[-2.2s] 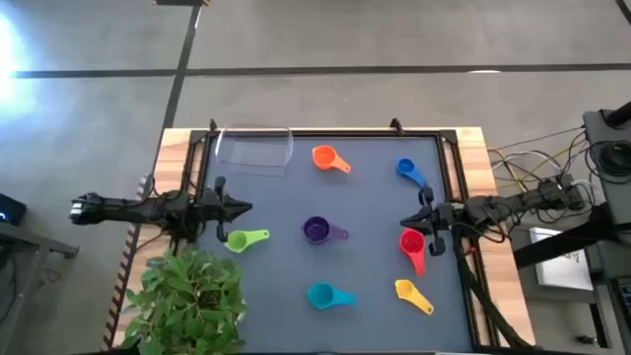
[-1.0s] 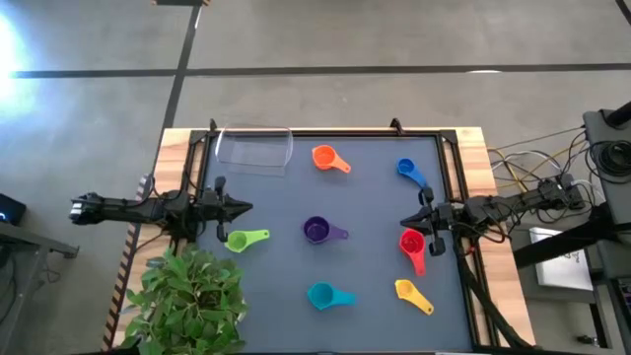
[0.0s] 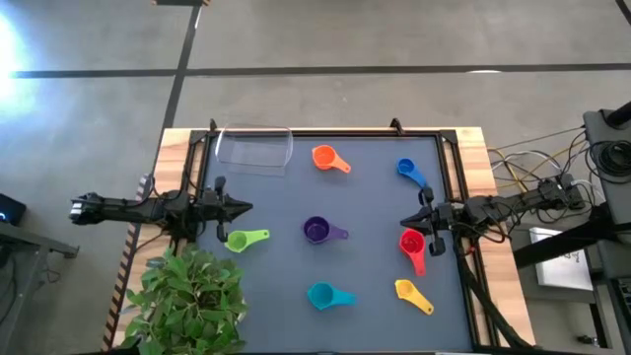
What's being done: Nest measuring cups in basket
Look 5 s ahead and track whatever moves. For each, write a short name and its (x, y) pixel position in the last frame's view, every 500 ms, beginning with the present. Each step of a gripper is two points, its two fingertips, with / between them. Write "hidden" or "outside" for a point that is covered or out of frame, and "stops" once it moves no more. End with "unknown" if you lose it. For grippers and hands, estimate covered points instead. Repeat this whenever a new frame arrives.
robot's left gripper: (253, 206)/(253, 206) (253, 206)/(253, 206) (253, 205)/(253, 205) (251, 193)/(251, 193) (249, 190)/(249, 190) (263, 175)/(265, 180) (317, 172)/(320, 183) (335, 162)/(337, 171) (331, 157)/(335, 168) (326, 156)/(330, 167) (322, 163)/(322, 165)

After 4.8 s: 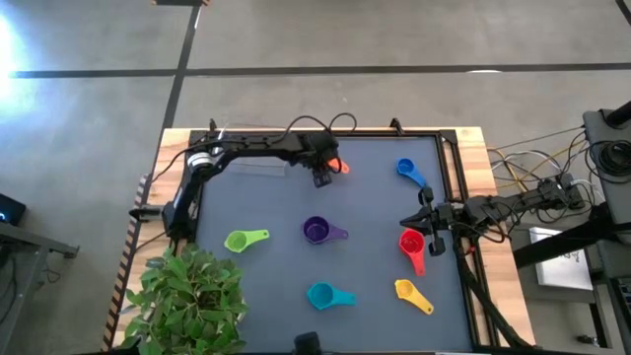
orange measuring cup: (328, 159) (322, 151) (332, 189) (329, 209) (326, 222) (324, 224) stops
robot's left gripper: (322, 159)/(324, 166) (320, 166)/(320, 166) (330, 201)/(330, 201) (324, 224)/(324, 224) (324, 232)/(324, 232) (327, 224)/(331, 234) (336, 216)/(342, 230) (312, 232)/(315, 245) (301, 225)/(304, 236) (316, 225)/(320, 236) (318, 237)/(319, 249)
robot's right gripper: (398, 226)/(398, 226) (398, 226)/(398, 226) (398, 226)/(398, 226) (398, 226)/(398, 226) (398, 226)/(398, 226) (398, 226)/(398, 226) (398, 226)/(398, 226) (398, 226)/(398, 226) (398, 225)/(398, 225) (399, 216)/(399, 216) (416, 202)/(416, 202)

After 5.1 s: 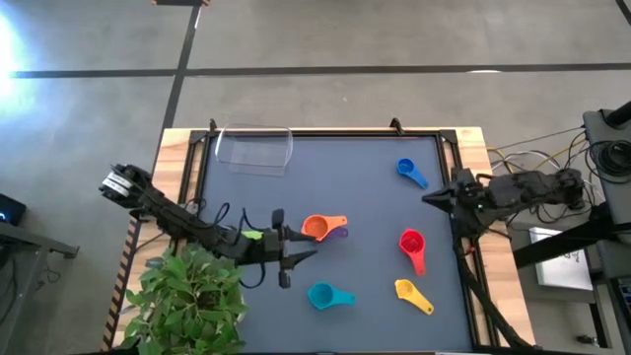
red measuring cup: (413, 248) (413, 248) (413, 248) (413, 249) (408, 248) (385, 239) (347, 229) (325, 228) stops
robot's left gripper: (317, 238)/(319, 249) (313, 237)/(314, 242) (309, 235)/(309, 239) (308, 236)/(309, 240) (308, 236)/(309, 240) (303, 240)/(303, 244) (291, 233)/(292, 237) (277, 239)/(278, 243) stops
robot's right gripper: (416, 203)/(416, 203) (417, 219)/(418, 217) (414, 229)/(420, 226) (416, 239)/(425, 234) (416, 242)/(417, 242) (388, 222)/(389, 221) (339, 215)/(339, 215) (322, 213)/(322, 213) (317, 215)/(317, 211) (332, 246)/(331, 237) (342, 293)/(342, 283)

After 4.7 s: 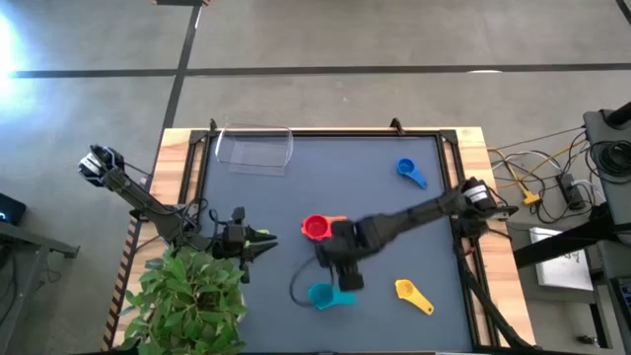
teal measuring cup: (328, 296) (328, 296) (328, 296) (328, 296) (328, 296) (328, 296) (328, 296) (328, 296) (327, 295) (326, 294) (323, 279)
robot's left gripper: (277, 239)/(277, 243) (275, 239)/(275, 243) (278, 245)/(278, 249) (285, 253)/(285, 257) (286, 248)/(286, 252) stops
robot's right gripper: (338, 268)/(337, 259) (341, 301)/(342, 288) (339, 308)/(342, 286) (341, 304)/(343, 282) (340, 306)/(342, 283) (340, 306)/(343, 284) (342, 304)/(344, 282) (343, 302)/(344, 286) (343, 299)/(344, 290) (343, 299)/(344, 290) (341, 294)/(341, 284)

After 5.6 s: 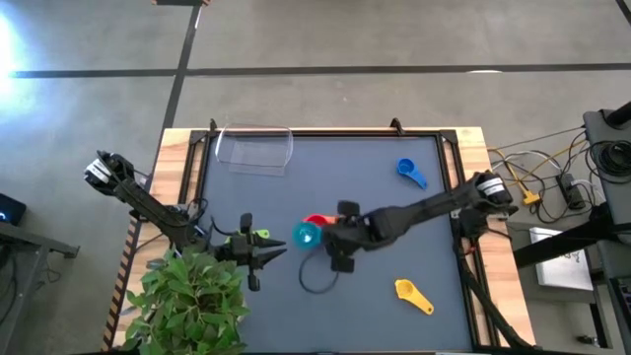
lime green measuring cup: (245, 240) (245, 240) (245, 240) (245, 240) (245, 240) (245, 240) (245, 240) (245, 240) (246, 240) (248, 238) (268, 230)
robot's left gripper: (286, 244)/(287, 248) (286, 241)/(287, 245) (287, 233)/(288, 237) (289, 228)/(290, 232) (279, 202)/(280, 205) (248, 211)/(252, 217) (245, 217)/(253, 234) (251, 223)/(258, 240) (251, 225)/(257, 240) (258, 232)/(261, 239) (285, 221)/(286, 229)
robot's right gripper: (330, 239)/(331, 229) (339, 230)/(340, 221) (339, 234)/(341, 220) (355, 247)/(358, 231) (374, 232)/(377, 218) stops

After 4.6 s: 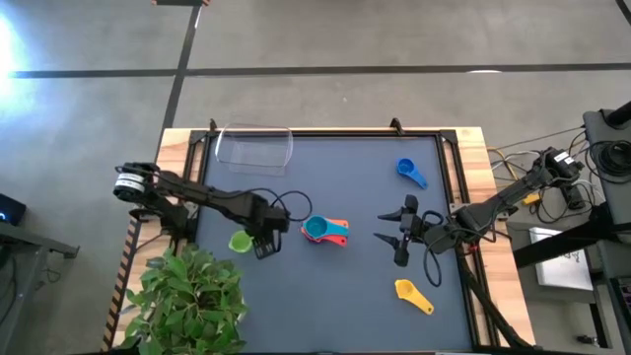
lime green measuring cup: (248, 238) (276, 229) (308, 225) (316, 226) (324, 227) stops
robot's left gripper: (261, 231)/(264, 238) (290, 218)/(291, 227) (328, 216)/(327, 225) (339, 219)/(338, 228) (338, 216)/(336, 230) (330, 207)/(329, 226) (314, 206)/(315, 223) (302, 212)/(302, 229) (303, 222)/(301, 239) stops
robot's right gripper: (375, 234)/(378, 219) (375, 234)/(378, 219) (375, 234)/(378, 219) (375, 234)/(379, 219) (376, 234)/(379, 219) (376, 234)/(379, 219) (376, 233)/(379, 219) (378, 208)/(385, 196) (405, 175)/(415, 167) (411, 177)/(420, 168) (411, 177)/(419, 168)

